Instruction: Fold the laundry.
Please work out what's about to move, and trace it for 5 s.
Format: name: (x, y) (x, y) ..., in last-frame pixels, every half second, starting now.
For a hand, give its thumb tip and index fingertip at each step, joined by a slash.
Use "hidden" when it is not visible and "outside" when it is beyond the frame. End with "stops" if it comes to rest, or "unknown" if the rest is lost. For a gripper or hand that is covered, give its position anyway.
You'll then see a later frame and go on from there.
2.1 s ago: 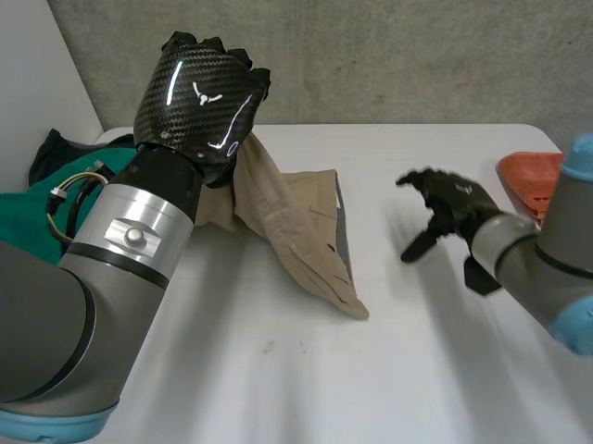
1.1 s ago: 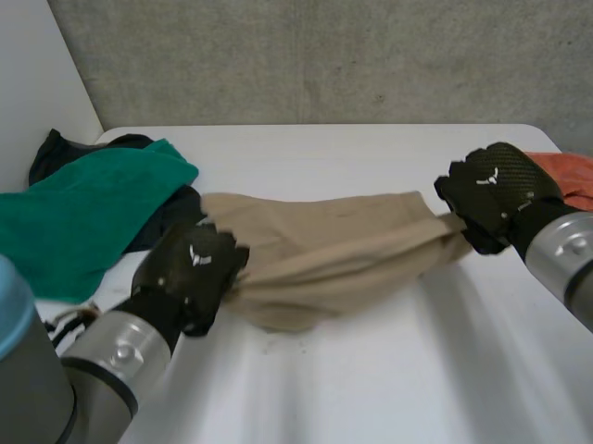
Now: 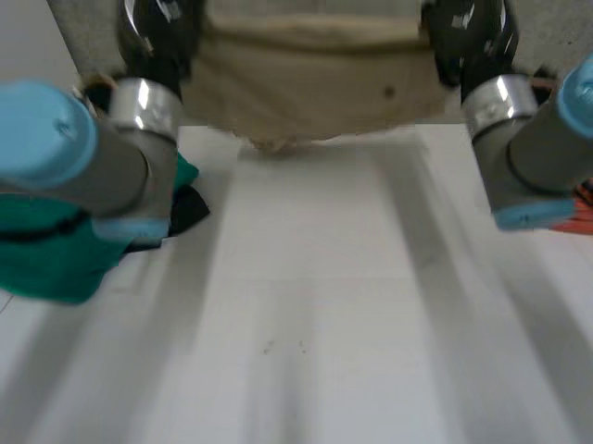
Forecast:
khaki shorts: (309, 81) (326, 227) (341, 266) (349, 228) (345, 237) (339, 243) (332, 249) (330, 252) (330, 252) (330, 252) (376, 221)
left robot hand: (192, 48)/(201, 28) (221, 298)/(228, 282) (234, 293)/(244, 277) (258, 181)/(274, 142) (251, 194)/(275, 117) (247, 198)/(271, 115) (244, 203)/(266, 113) (275, 247)/(296, 167) (290, 256)/(315, 176) (303, 245)/(355, 148) (313, 246)/(382, 141)
right robot hand: (439, 57)/(426, 35) (432, 261)/(418, 242) (445, 277)/(431, 259) (439, 204)/(427, 163) (443, 225)/(427, 148) (401, 222)/(379, 145) (359, 220)/(331, 141) (356, 243)/(332, 174) (375, 245)/(350, 175) (376, 276)/(345, 206) (420, 261)/(392, 206)

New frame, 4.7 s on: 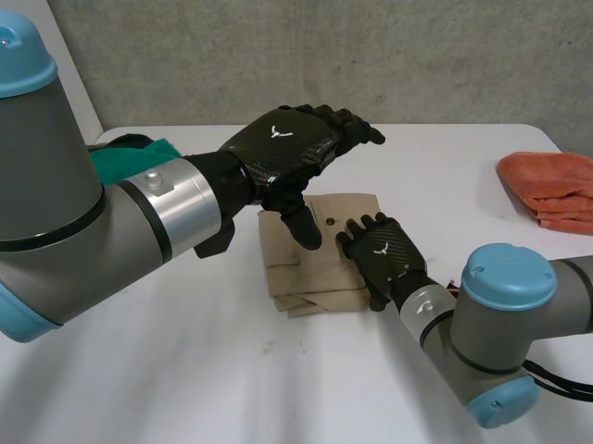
khaki shorts: (330, 252) (406, 201) (482, 151) (544, 116) (549, 138) (555, 161) (559, 179) stops
green towel: (79, 217) (79, 217) (79, 217) (79, 217) (79, 217) (79, 217) (81, 215) (95, 202) (201, 254) (281, 297) (283, 298)
left robot hand: (314, 246)/(383, 141) (313, 246)/(381, 141) (311, 246)/(379, 141) (301, 240)/(365, 135) (255, 208)/(301, 108) (208, 176)/(236, 82) (161, 154)/(173, 73) (107, 167)/(117, 139) (241, 261)/(281, 198) (273, 273)/(318, 179) (233, 259)/(264, 191)
right robot hand: (373, 302)/(340, 237) (451, 234)/(427, 186) (528, 165)/(514, 135) (585, 112)/(579, 91) (561, 120)/(553, 71) (537, 129)/(527, 52) (508, 151)/(494, 54) (457, 227)/(431, 141) (456, 230)/(431, 143) (450, 236)/(420, 152) (413, 289)/(370, 219)

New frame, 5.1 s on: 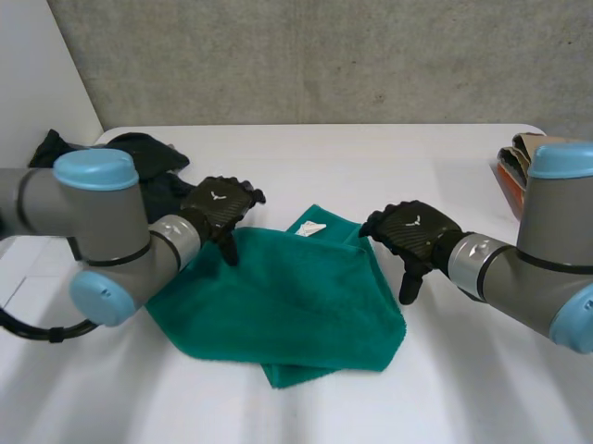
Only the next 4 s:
green towel: (283, 298) (278, 293) (267, 254) (270, 169) (324, 202) (379, 236) (395, 247) (374, 261) (355, 173)
left robot hand: (233, 263)/(263, 201) (223, 220)/(238, 196) (196, 132)/(217, 103) (175, 46)/(189, 18) (199, 112)/(214, 87) (224, 179)/(239, 156) (229, 210)/(244, 190) (203, 290)/(220, 271) (185, 135)/(198, 113)
right robot hand: (405, 301)/(360, 233) (418, 249)/(373, 185) (368, 260)/(316, 213) (384, 158)/(369, 128) (430, 229)/(410, 182) (476, 299)/(450, 237) (495, 309)/(482, 276) (541, 295)/(521, 272) (541, 132)/(527, 109)

